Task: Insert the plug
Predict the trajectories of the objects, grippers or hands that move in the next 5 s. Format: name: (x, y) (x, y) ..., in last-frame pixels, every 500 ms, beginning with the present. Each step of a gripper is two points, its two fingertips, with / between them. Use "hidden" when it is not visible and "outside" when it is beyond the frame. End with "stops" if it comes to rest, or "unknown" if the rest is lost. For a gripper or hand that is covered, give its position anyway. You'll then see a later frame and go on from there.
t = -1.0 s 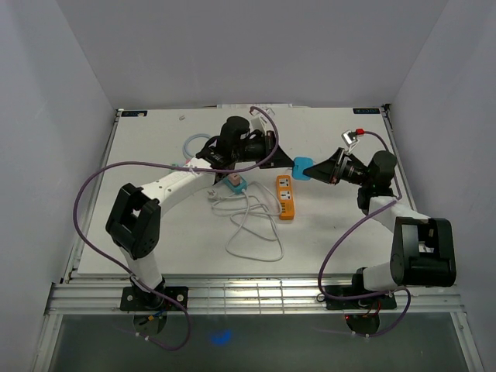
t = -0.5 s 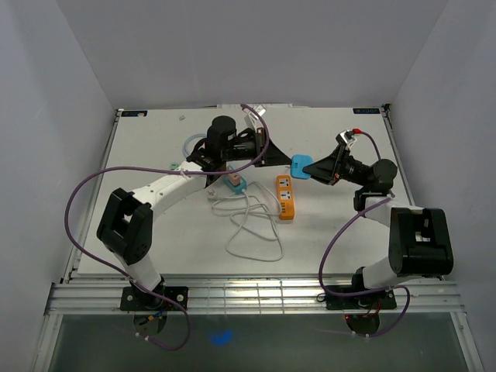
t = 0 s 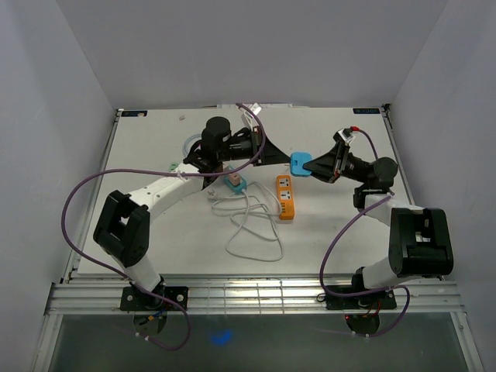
blue plug adapter: (301, 164) (303, 160) (306, 153) (301, 155) (294, 171) (293, 179) (295, 176) (293, 175) stops
robot's left gripper: (289, 159)/(289, 159) (288, 156)/(288, 156) (257, 133)/(260, 133) (241, 154)/(254, 150) (248, 180)/(266, 179) (243, 188)/(262, 186) stops
robot's right gripper: (303, 165)/(302, 167) (304, 161)/(302, 163) (309, 158)/(308, 160) (303, 146)/(304, 146) (290, 175)/(293, 175) (294, 179)/(297, 179) (293, 177)/(297, 176) (290, 178)/(294, 177) stops

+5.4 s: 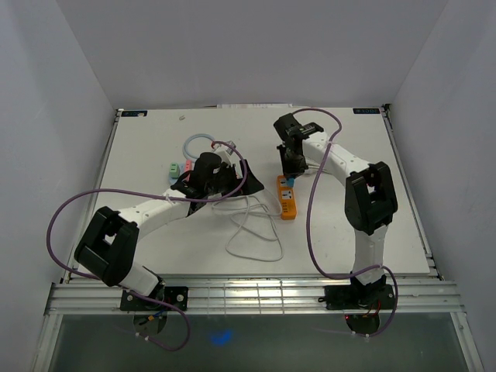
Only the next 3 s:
robot's left gripper: (245, 188)/(263, 187) (245, 191)/(263, 189) (245, 191)/(263, 189) (243, 185)/(262, 184) (222, 185)/(242, 183) (196, 197)/(214, 196) (186, 204)/(204, 204)
robot's right gripper: (288, 179)/(292, 179) (287, 180)/(291, 180) (285, 180)/(291, 180) (275, 173)/(297, 170) (285, 170)/(308, 165) (307, 184)/(331, 179) (319, 190)/(345, 189)

